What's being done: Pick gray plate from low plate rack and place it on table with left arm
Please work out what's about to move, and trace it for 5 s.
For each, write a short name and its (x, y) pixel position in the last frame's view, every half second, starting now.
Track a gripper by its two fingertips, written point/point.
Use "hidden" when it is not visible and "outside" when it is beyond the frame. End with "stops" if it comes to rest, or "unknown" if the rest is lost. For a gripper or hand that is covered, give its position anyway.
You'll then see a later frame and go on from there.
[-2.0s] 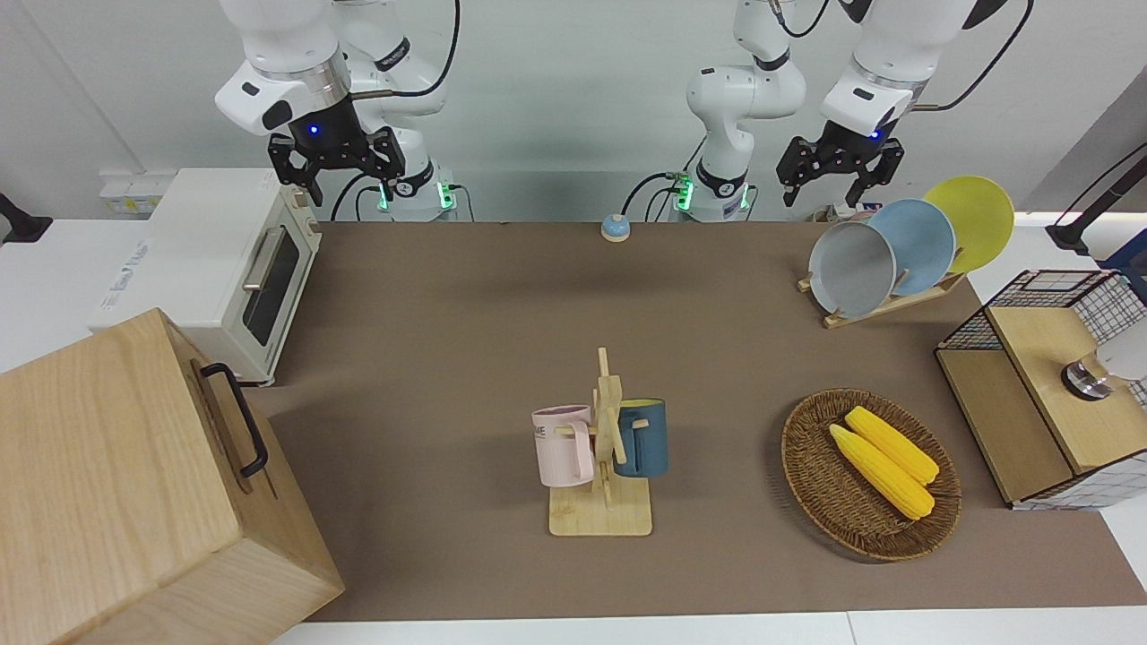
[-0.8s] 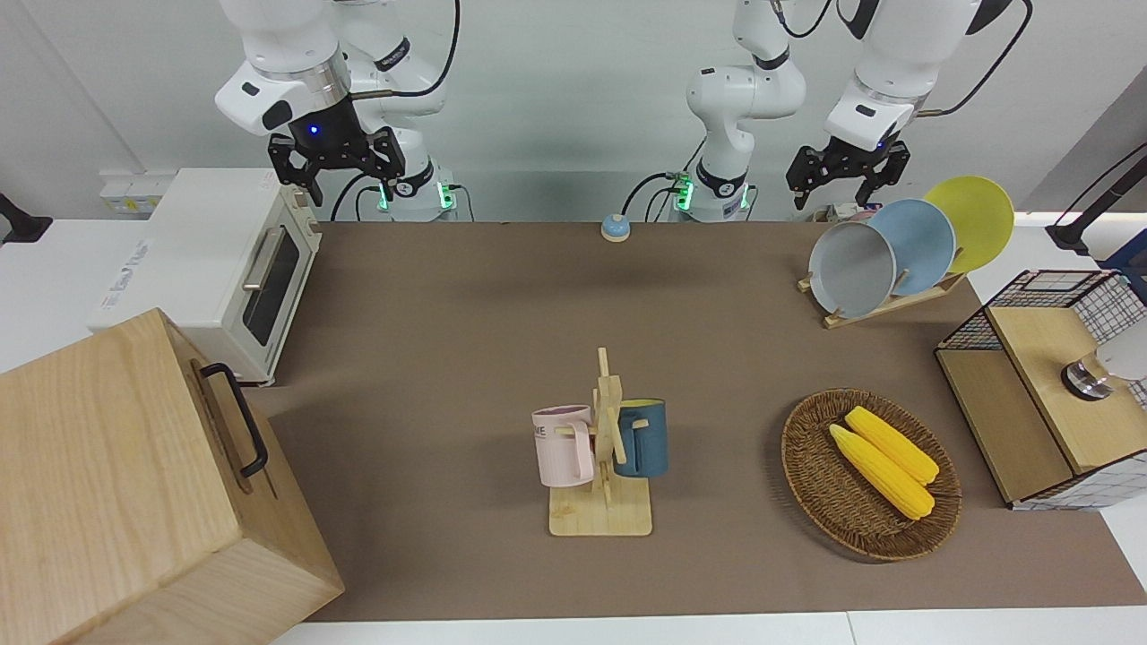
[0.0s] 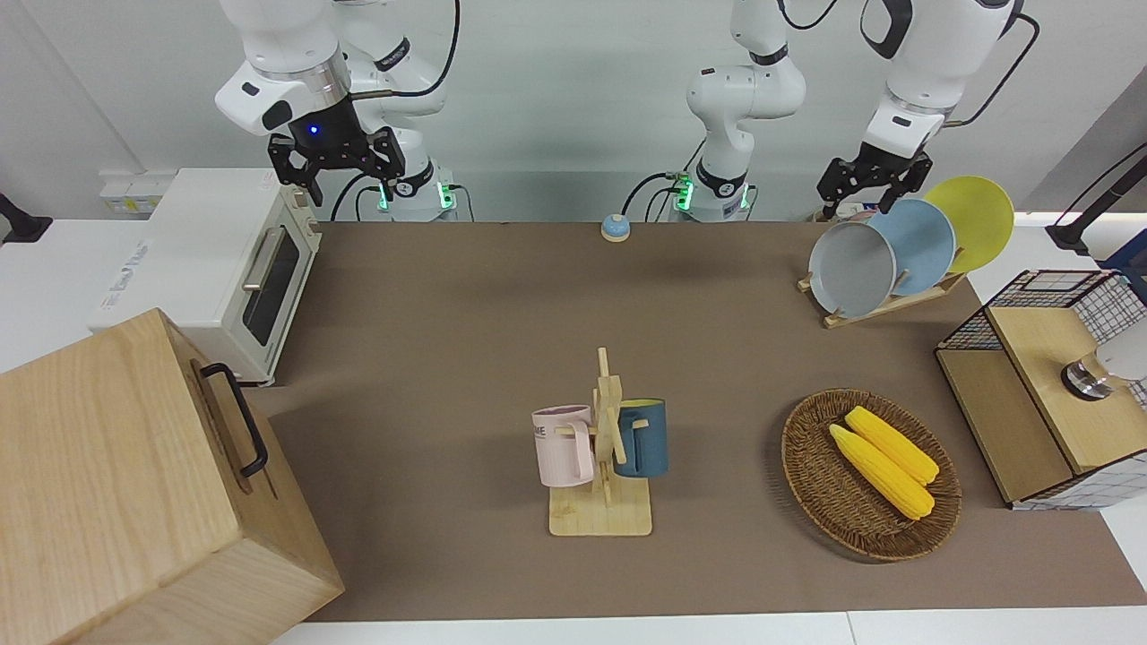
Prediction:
robot's left gripper: (829, 216)/(880, 210) (844, 232)/(894, 225) (851, 243)/(900, 235) (858, 252)/(906, 244) (856, 260)/(903, 252) (860, 261)/(908, 252) (853, 267)/(900, 259) (855, 267)/(900, 259) (873, 268)/(880, 267) stops

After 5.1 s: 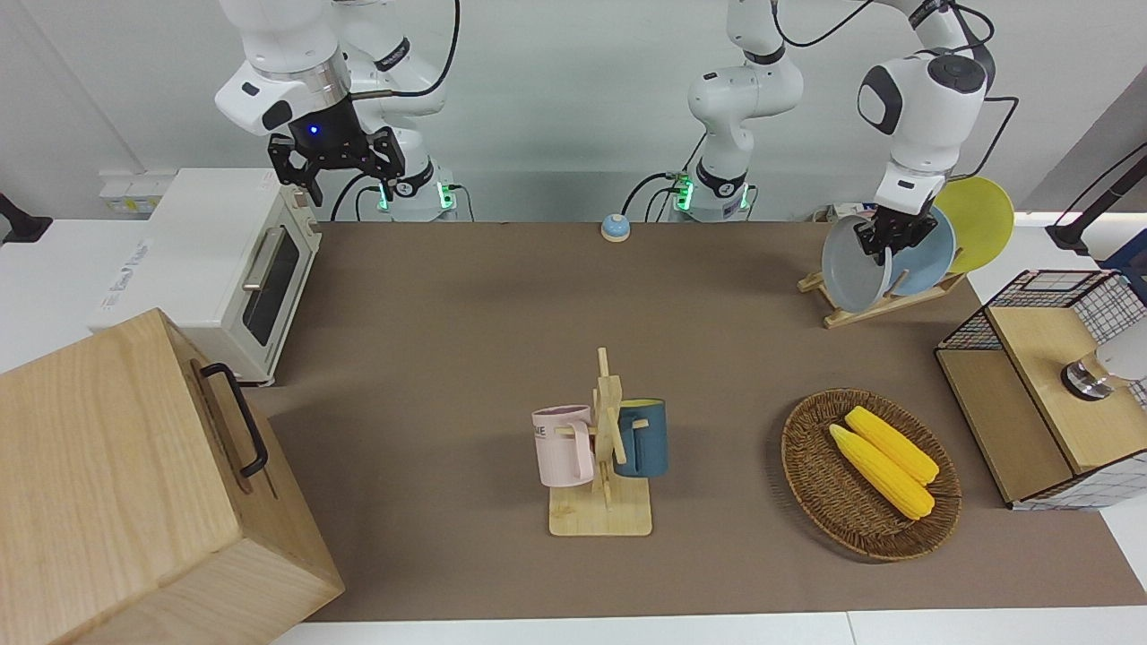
gray plate: (857, 263) (847, 243) (814, 234) (779, 235) (765, 247) (752, 259) (738, 269) (723, 278) (713, 283) (705, 289) (699, 296)
robot's left gripper: (878, 262)/(884, 261) (875, 241)/(881, 239) (840, 232)/(845, 231) (798, 237)/(803, 237) (772, 249)/(776, 249) (774, 266)/(777, 267) (768, 279)/(771, 281) (749, 287)/(752, 288) (738, 291)/(741, 293) (732, 288)/(748, 295) (743, 283)/(775, 294)

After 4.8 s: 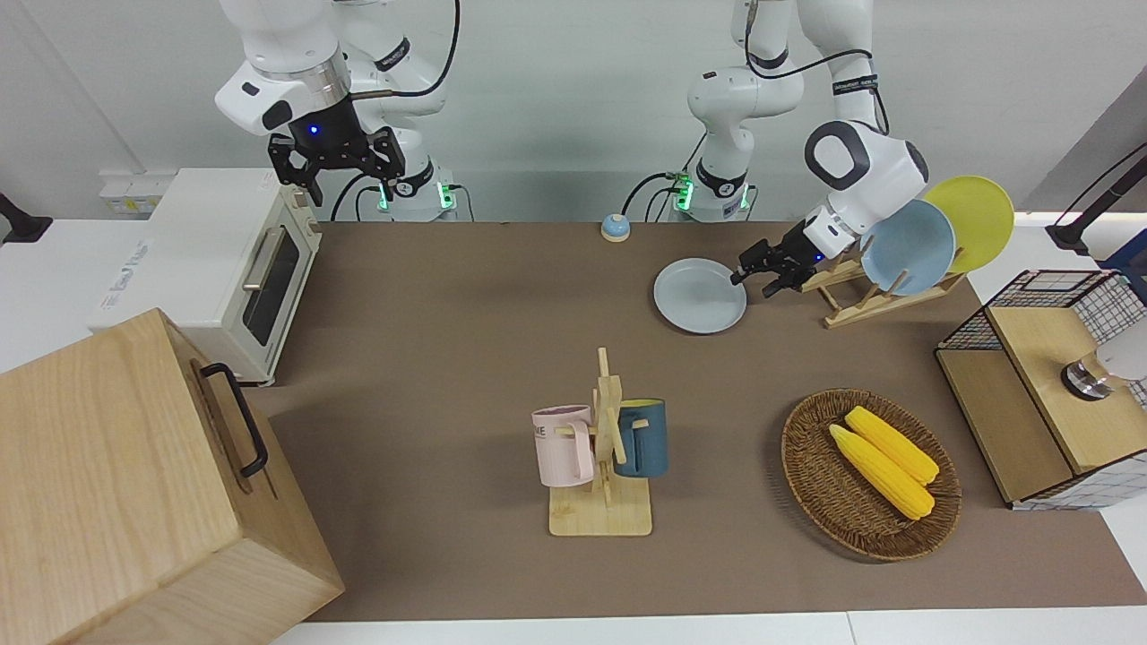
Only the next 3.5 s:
robot's left gripper: (735, 283)/(764, 294) (761, 281)/(797, 289) (797, 254)/(839, 258) (828, 222)/(875, 225) (836, 205)/(894, 201) (825, 208)/(883, 205) (802, 211)/(861, 209) (813, 228)/(872, 227)

